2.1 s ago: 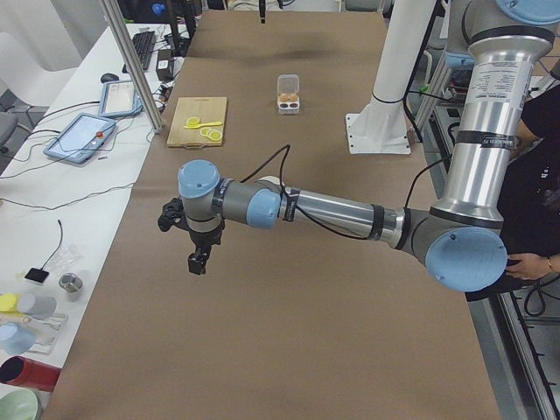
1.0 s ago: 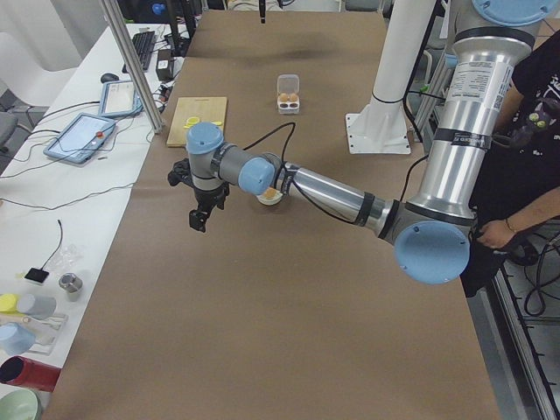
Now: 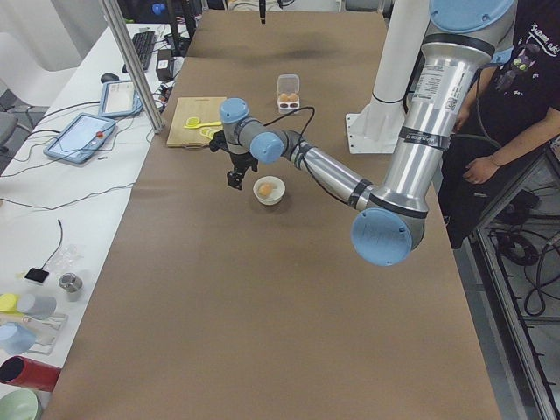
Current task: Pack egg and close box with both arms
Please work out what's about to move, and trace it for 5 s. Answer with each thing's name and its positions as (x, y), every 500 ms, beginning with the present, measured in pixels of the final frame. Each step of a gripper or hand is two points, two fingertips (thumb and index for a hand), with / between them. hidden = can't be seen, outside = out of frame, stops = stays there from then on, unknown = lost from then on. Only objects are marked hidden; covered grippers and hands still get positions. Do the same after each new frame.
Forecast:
human hand on the left: (458, 129)/(454, 132) (454, 128)/(449, 132) (450, 128)/(444, 131) (448, 126)/(443, 130) (446, 125)/(441, 129) (445, 124)/(440, 128) (445, 123)/(440, 127) (444, 123)/(439, 128) (443, 125)/(438, 129) (442, 127)/(437, 131) (442, 131)/(436, 135)
robot's left gripper: (240, 189)/(254, 172) (256, 183)/(268, 169) (261, 185)/(272, 172) (261, 187)/(271, 175) (260, 191)/(269, 180) (260, 192)/(269, 181) (263, 191)/(272, 181) stops

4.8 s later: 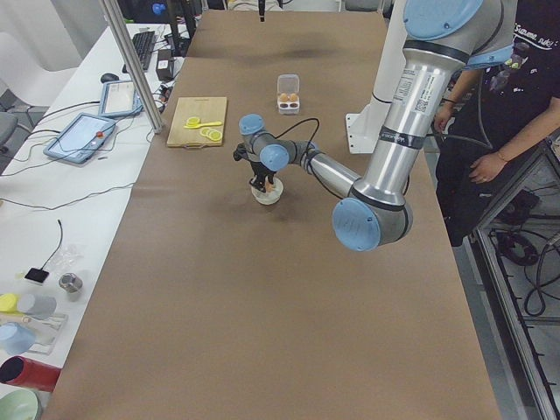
brown egg: (269, 186) (263, 172) (259, 152) (258, 125) (256, 98) (260, 86) (266, 86) (268, 90) (268, 93) (273, 95) (278, 97)
human hand on the left: (442, 128)/(437, 132) (442, 137)/(436, 141) (445, 148)/(439, 152) (455, 164)/(448, 168) (464, 179)/(457, 184) (466, 162)/(459, 165) outside outside outside outside outside
human hand on the right: (472, 166)/(469, 176) (480, 176)/(478, 185) (488, 190)/(486, 199) (495, 210)/(494, 219) (503, 230)/(501, 240) (491, 212)/(488, 222) (465, 172)/(462, 182) (442, 141)/(440, 151) (428, 137)/(427, 146) (424, 137)/(425, 146) (426, 130)/(426, 138)
robot's left gripper: (264, 192)/(271, 184) (262, 183)/(269, 175) (254, 155)/(261, 148) (251, 126)/(257, 118) (256, 103)/(261, 94) (265, 92)/(269, 84) (269, 95)/(273, 87) (269, 97)/(273, 90) (268, 101)/(272, 93) (275, 104)/(279, 96) (279, 104)/(283, 96)

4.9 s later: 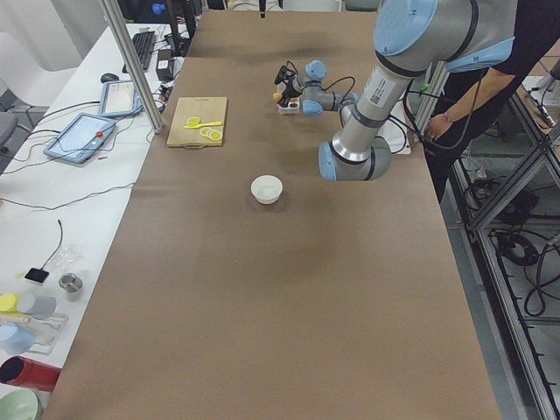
human hand on the left: outside outside (431, 79)/(427, 82) (439, 90)/(435, 93) outside outside outside outside outside outside outside
human hand on the right: (425, 130)/(425, 138) (429, 124)/(428, 133) (432, 118)/(432, 128) (442, 128)/(440, 139) (460, 152)/(457, 161) (473, 167)/(471, 176) outside outside outside outside outside
robot's left gripper: (279, 104)/(282, 96) (280, 104)/(285, 94) (280, 104)/(287, 89) (264, 100)/(274, 85) (227, 112)/(238, 95) (184, 151)/(197, 130) (158, 200)/(177, 177) (160, 233)/(181, 209) (169, 243)/(188, 218) stops
robot's right gripper: (262, 17)/(263, 10) (262, 17)/(263, 9) (262, 16)/(263, 9) (262, 16)/(263, 9) (260, 15)/(261, 7) (256, 13)/(255, 6) (268, 30)/(262, 25) (291, 66)/(283, 62) (300, 79)/(295, 78) (299, 87)/(296, 86) (296, 90)/(292, 89)

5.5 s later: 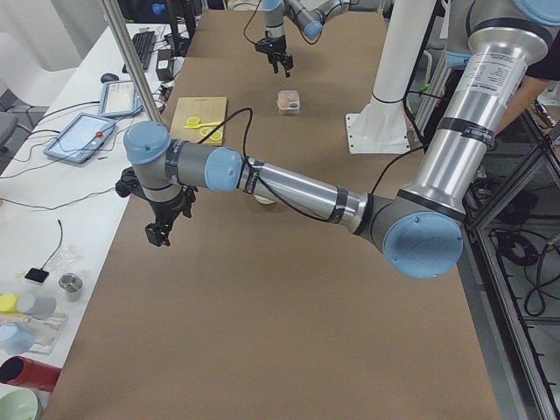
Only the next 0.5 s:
robot's right gripper: (286, 78)/(276, 74) (265, 45)/(257, 39)

